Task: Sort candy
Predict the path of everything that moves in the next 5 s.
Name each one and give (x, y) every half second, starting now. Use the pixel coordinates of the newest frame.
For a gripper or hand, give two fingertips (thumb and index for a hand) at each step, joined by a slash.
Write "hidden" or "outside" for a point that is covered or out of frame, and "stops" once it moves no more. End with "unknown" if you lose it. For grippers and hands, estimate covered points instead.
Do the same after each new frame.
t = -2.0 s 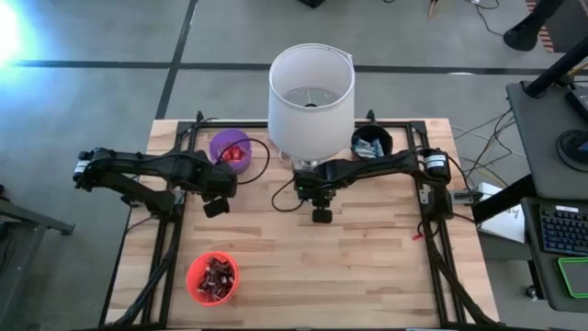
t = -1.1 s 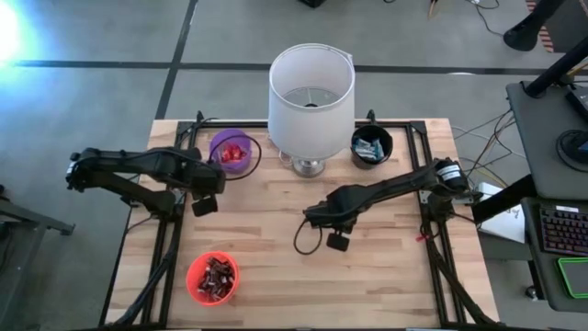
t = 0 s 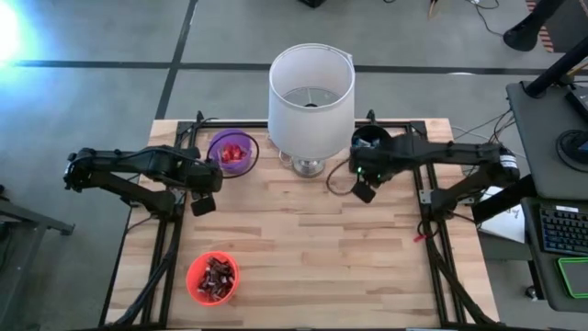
robot's left gripper: (207, 181)/(209, 187) (208, 181)/(210, 187) (209, 180)/(211, 186) (209, 180)/(211, 186) (209, 180)/(211, 186) (207, 178)/(212, 182) (202, 170)/(207, 173) (190, 151)/(194, 155) (206, 157)/(209, 161) (223, 177)/(224, 182) (231, 192)/(231, 196)
robot's right gripper: (368, 180)/(368, 179) (381, 153)/(381, 153) (382, 139)/(383, 139) (380, 139)/(381, 138) (379, 137)/(384, 131) (394, 115)/(401, 110) (391, 115)/(398, 111) (386, 117)/(392, 115) (376, 123)/(382, 122) (373, 125)/(379, 126) (373, 125)/(379, 126)

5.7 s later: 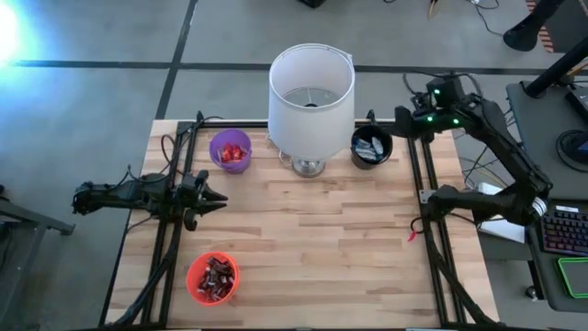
robot's right gripper: (383, 132)/(387, 134) (434, 121)/(431, 116) (500, 170)/(502, 158) (472, 140)/(478, 134) (424, 128)/(429, 123) (396, 134)/(401, 129) (390, 139)/(394, 134) (384, 146)/(388, 141) (381, 151)/(385, 146) stops

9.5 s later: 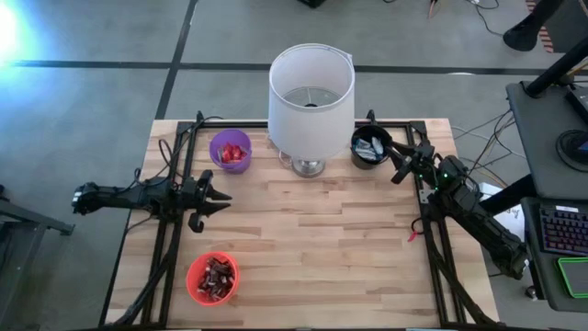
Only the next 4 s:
gloved human hand: outside outside outside outside (528, 329)/(525, 315) (528, 308)/(525, 294) (527, 293)/(524, 281) stops

